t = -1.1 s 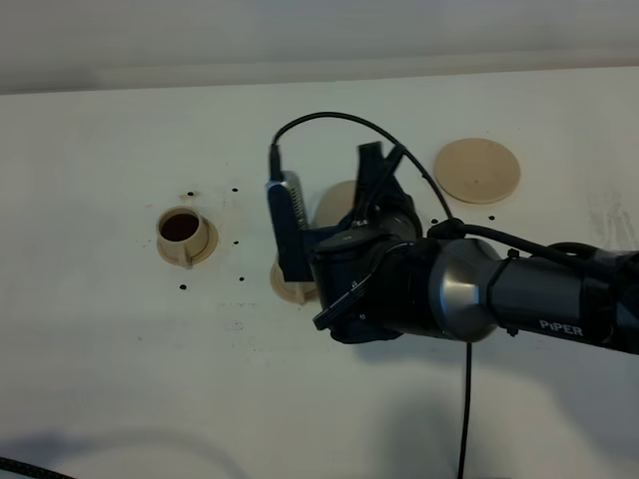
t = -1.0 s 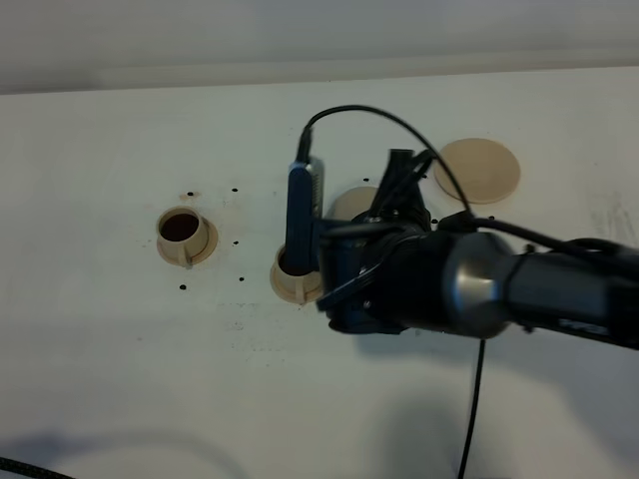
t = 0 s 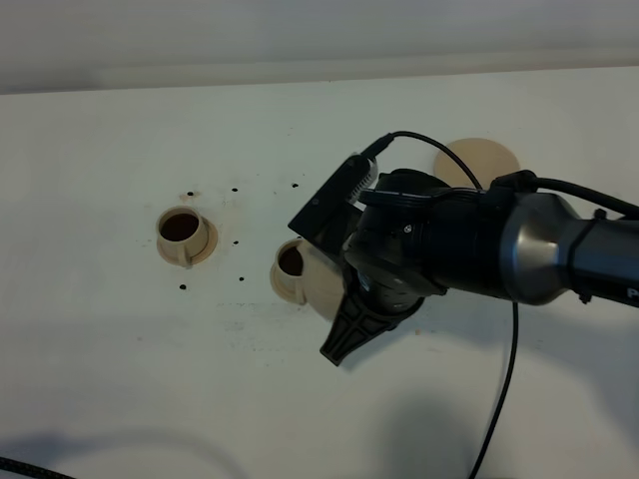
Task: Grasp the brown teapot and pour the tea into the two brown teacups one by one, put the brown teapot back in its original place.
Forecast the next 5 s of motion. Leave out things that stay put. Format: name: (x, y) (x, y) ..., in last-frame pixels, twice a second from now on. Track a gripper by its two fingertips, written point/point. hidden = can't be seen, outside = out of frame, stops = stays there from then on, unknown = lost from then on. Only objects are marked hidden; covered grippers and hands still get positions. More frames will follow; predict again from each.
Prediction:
brown teapot: (338, 280) (391, 220) (443, 160) (484, 115) (478, 133) (474, 154) (473, 160) stops
black robot gripper: (365, 305)/(376, 293) (414, 247)/(426, 238) (463, 189)/(476, 182) (500, 146)/(513, 141) (492, 164)/(505, 160) (486, 183)/(500, 179) (484, 189)/(498, 185) outside outside outside outside

